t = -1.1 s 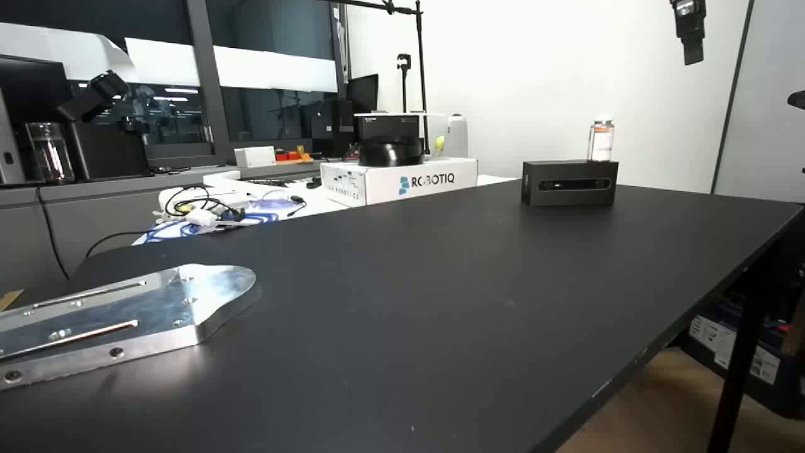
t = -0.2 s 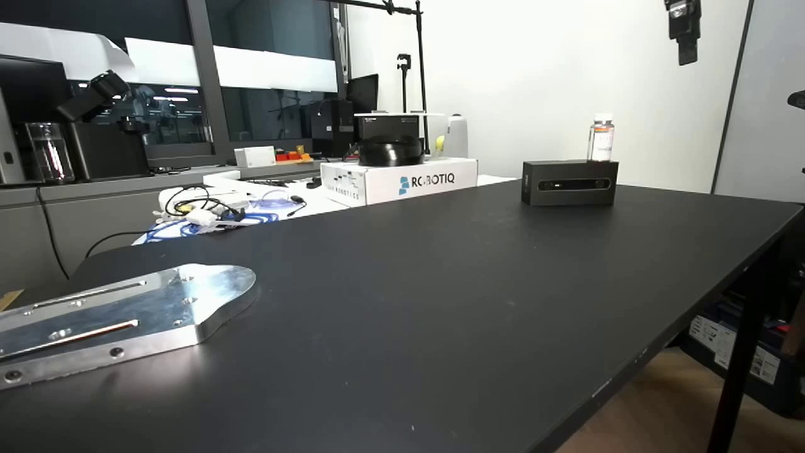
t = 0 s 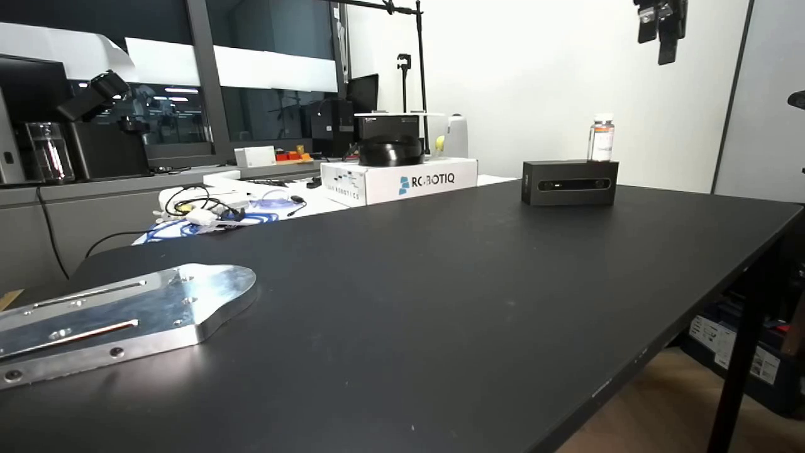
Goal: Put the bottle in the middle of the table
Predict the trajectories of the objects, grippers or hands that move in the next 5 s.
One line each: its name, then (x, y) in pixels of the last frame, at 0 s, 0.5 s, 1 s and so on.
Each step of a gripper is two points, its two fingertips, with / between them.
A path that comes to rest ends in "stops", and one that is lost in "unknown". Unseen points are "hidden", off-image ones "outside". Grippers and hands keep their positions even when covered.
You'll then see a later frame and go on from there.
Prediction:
small bottle with white cap: (600, 138) (600, 138) (600, 138) (600, 138) (600, 138) (599, 138) (593, 136) (569, 119) (551, 136) (538, 182) (535, 207)
black two-finger gripper: (645, 42)/(665, 64) (594, 42)/(630, 56) (575, 47)/(617, 54) (574, 68)/(614, 69) (572, 100)/(612, 98) (572, 120)/(611, 118) (574, 132)/(606, 130) (555, 115)/(582, 115) (539, 132)/(562, 130) (526, 178)/(545, 170) (517, 196)/(539, 184)

